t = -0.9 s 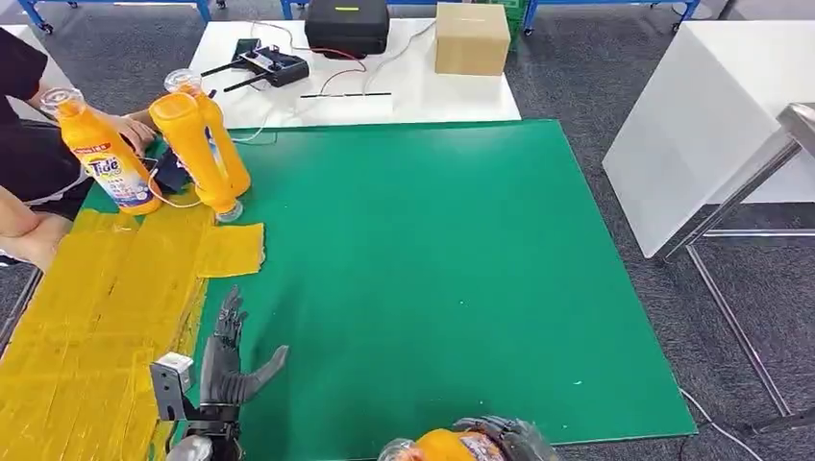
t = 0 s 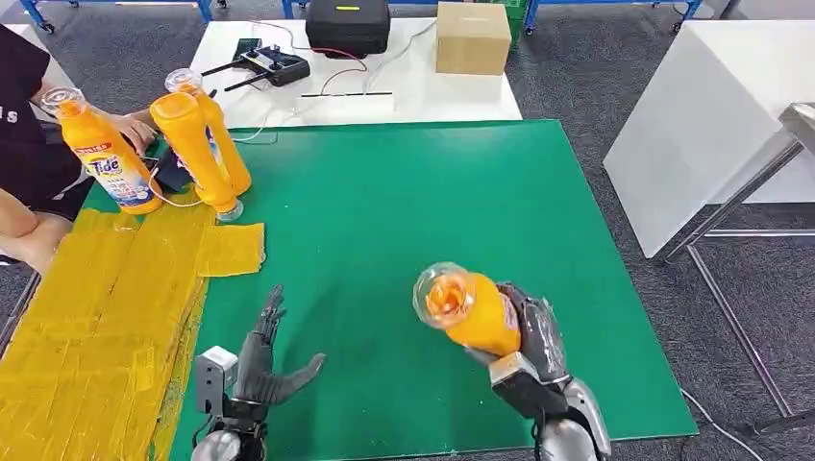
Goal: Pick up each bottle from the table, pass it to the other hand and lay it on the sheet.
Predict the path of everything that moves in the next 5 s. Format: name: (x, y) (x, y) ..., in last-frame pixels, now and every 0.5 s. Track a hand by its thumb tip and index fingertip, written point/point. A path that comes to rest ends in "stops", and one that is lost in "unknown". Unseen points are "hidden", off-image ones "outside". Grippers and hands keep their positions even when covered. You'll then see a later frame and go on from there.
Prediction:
orange detergent bottle: (474, 312) (455, 272) (431, 239) (389, 239) (371, 248) (353, 258) (329, 252) (241, 246) (191, 266) (185, 277) (276, 236)
left robot hand: (323, 357)/(279, 289) (351, 318)/(314, 240) (379, 289)/(346, 206) (401, 298)/(360, 233) (392, 297)/(344, 239) (384, 297)/(328, 246) (361, 270)/(297, 236) (270, 256)/(212, 225) (228, 279)/(186, 236) (211, 303)/(185, 245) (227, 303)/(209, 229)
right robot hand: (467, 349)/(497, 285) (445, 309)/(484, 258) (419, 283)/(464, 240) (383, 309)/(419, 252) (367, 311)/(400, 253) (352, 313)/(381, 253) (341, 322)/(375, 240) (410, 305)/(462, 232) (471, 304)/(528, 236) (508, 311)/(565, 242) (484, 321)/(537, 242)

